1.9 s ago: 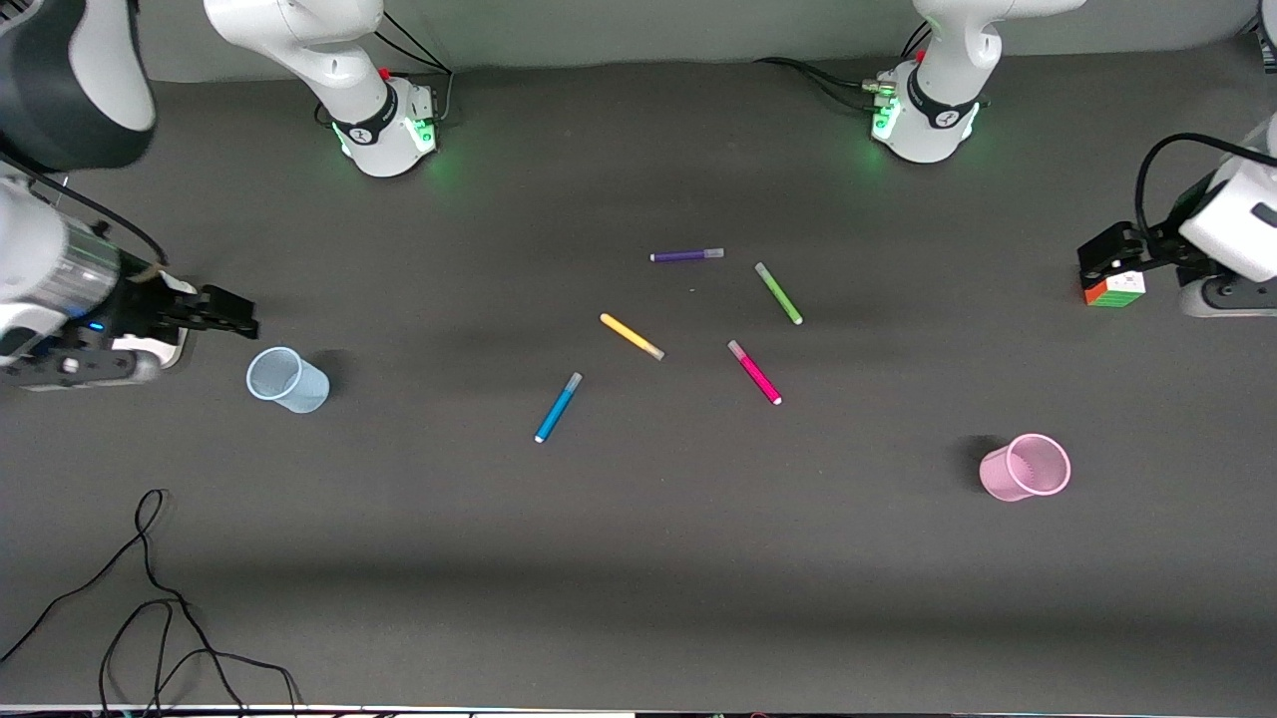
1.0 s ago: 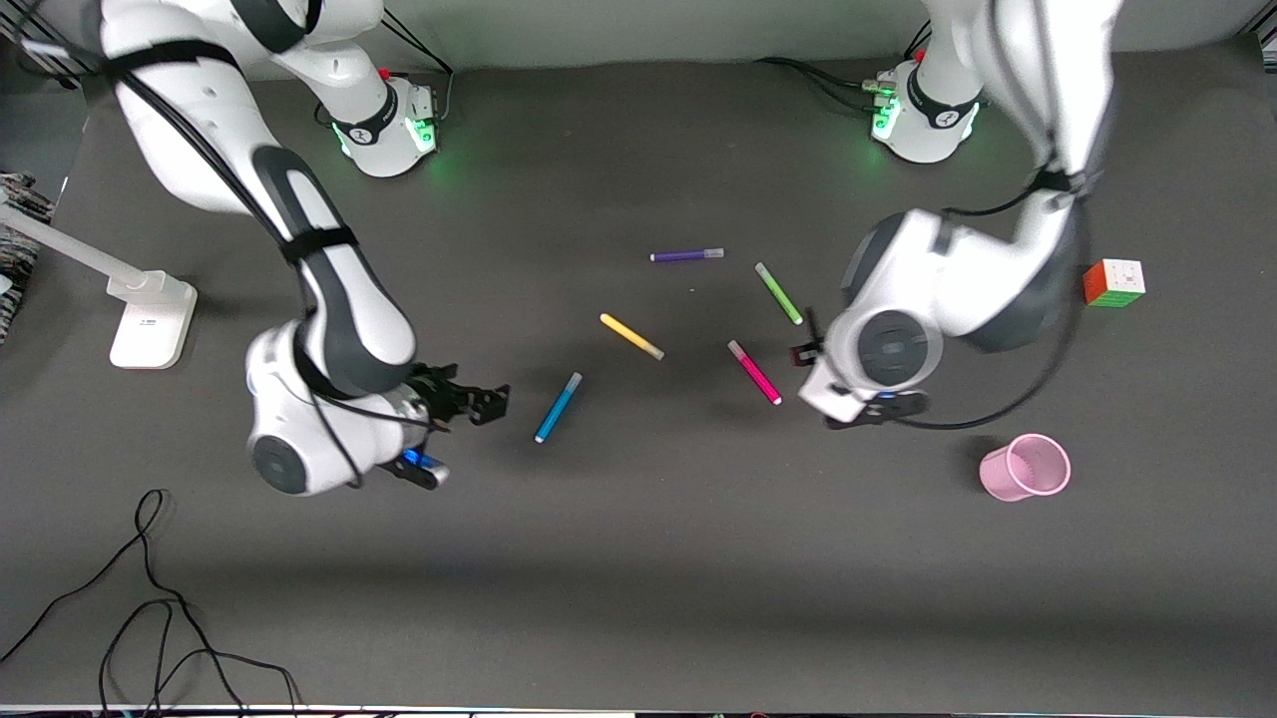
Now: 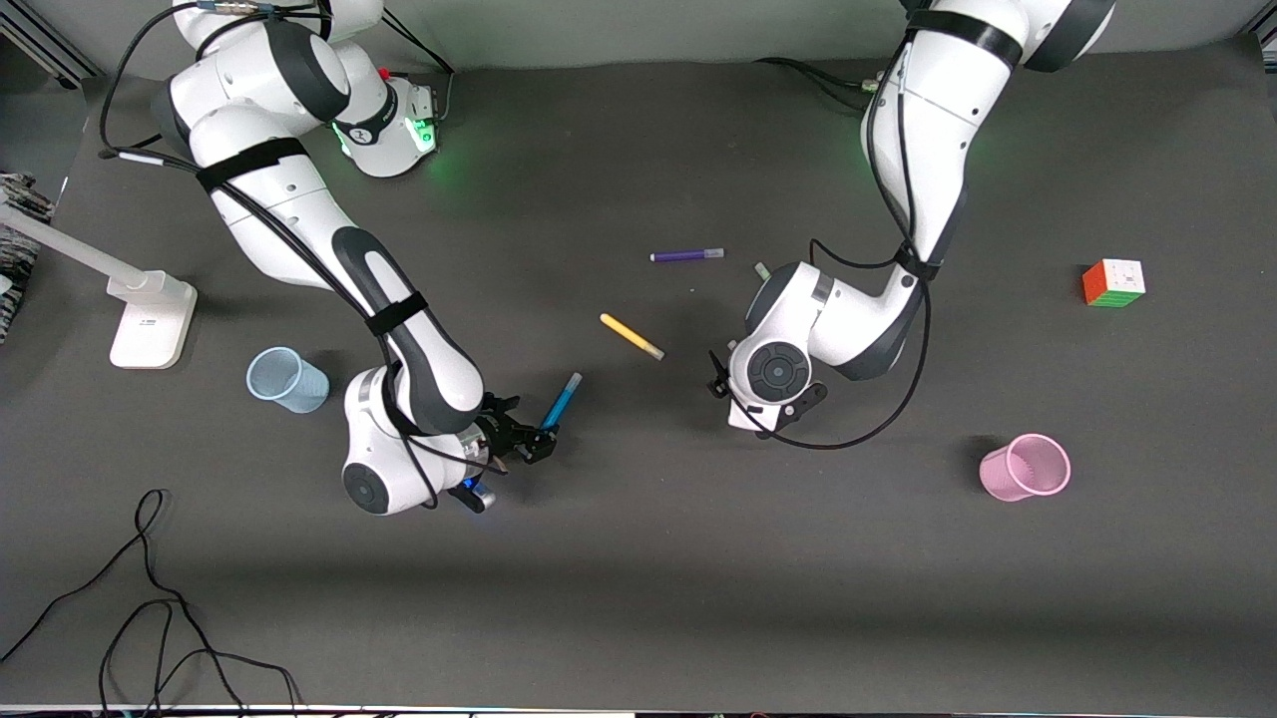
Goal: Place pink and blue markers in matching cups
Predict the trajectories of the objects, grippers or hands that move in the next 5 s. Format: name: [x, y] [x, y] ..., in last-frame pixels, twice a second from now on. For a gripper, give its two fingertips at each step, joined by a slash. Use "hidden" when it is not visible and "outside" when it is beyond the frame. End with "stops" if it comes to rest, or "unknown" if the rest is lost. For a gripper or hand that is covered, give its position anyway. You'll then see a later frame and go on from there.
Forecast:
blue marker: [557, 407] [557, 407] [558, 407] [561, 407] [561, 409] [561, 409] [561, 409] [541, 404] [474, 386] [326, 386] [225, 388]
pink marker: hidden hidden hidden hidden [794, 389] hidden hidden hidden hidden hidden [1036, 417]
robot's left gripper: [723, 376]/[765, 346] [722, 366]/[759, 341] [733, 354]/[739, 349] [767, 355]/[772, 352] [921, 375]/[921, 374] [815, 381]/[842, 367] [753, 370]/[783, 353] [764, 371]/[781, 361] [772, 367]/[779, 362] [883, 342]/[893, 336] [1012, 373]/[1021, 368]
robot's right gripper: [517, 401]/[554, 428] [530, 408]/[557, 428] [541, 413]/[554, 424] [545, 416]/[551, 421] [544, 419]/[551, 424] [534, 412]/[557, 429] [542, 418]/[551, 424] [541, 417]/[547, 422] [456, 396]/[465, 399] [281, 381]/[292, 381] [210, 392]/[222, 390]

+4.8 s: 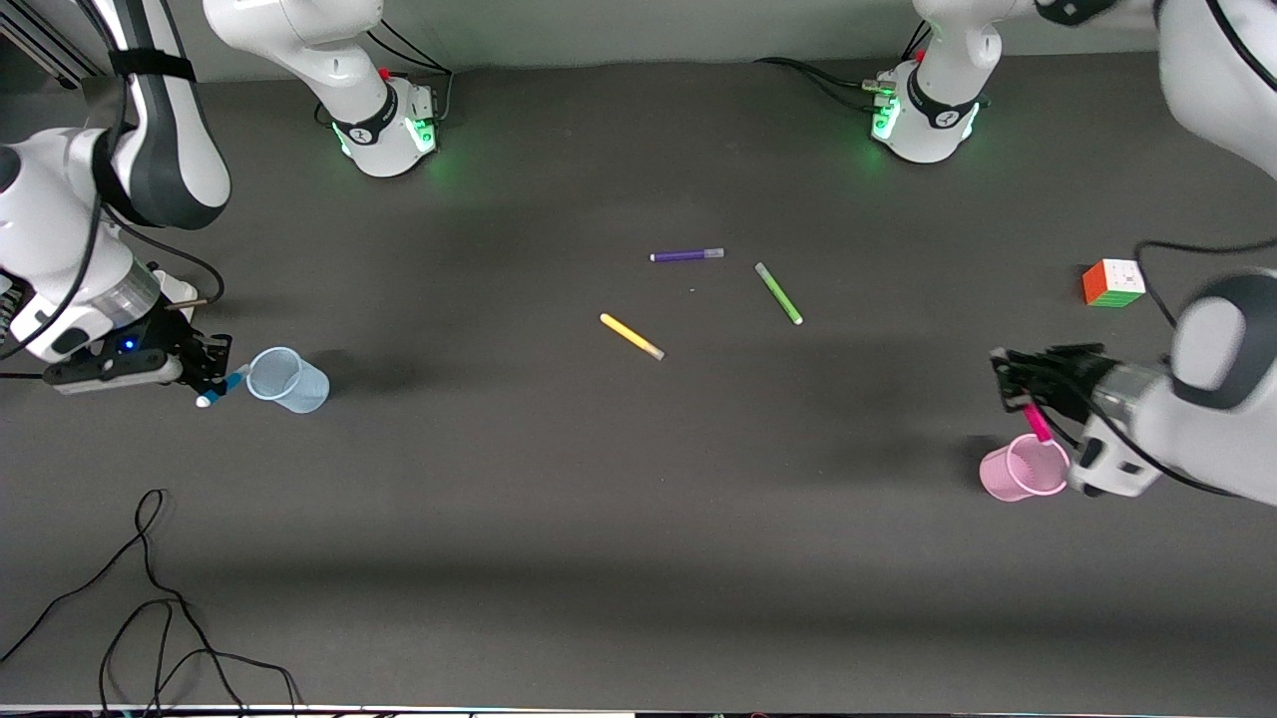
blue marker: [221, 387] [249, 382] [279, 385] stops
pink marker: [1030, 411] [1031, 415] [1022, 424] [1027, 435] [1031, 441] [1034, 442] [1032, 449] [1024, 461] stops
robot's left gripper: [995, 364]/[1006, 359] [1014, 380]/[1022, 376] [1005, 393]/[1012, 389] [1008, 405]/[1015, 401] [1012, 408]/[1019, 404] [1014, 409]/[1021, 405] [1012, 412]/[1026, 404] [1009, 420]/[1049, 401] [1017, 419]/[1070, 406] [1038, 362]/[1114, 354] [1060, 277]/[1142, 266]
robot's right gripper: [210, 392]/[221, 390] [240, 384]/[252, 382] [237, 380]/[273, 373] [223, 344]/[285, 333] [163, 275]/[236, 263] [169, 307]/[242, 299] [186, 309]/[259, 304] [181, 309]/[253, 304] [182, 309]/[254, 305] [170, 314]/[241, 312] [174, 320]/[245, 318]

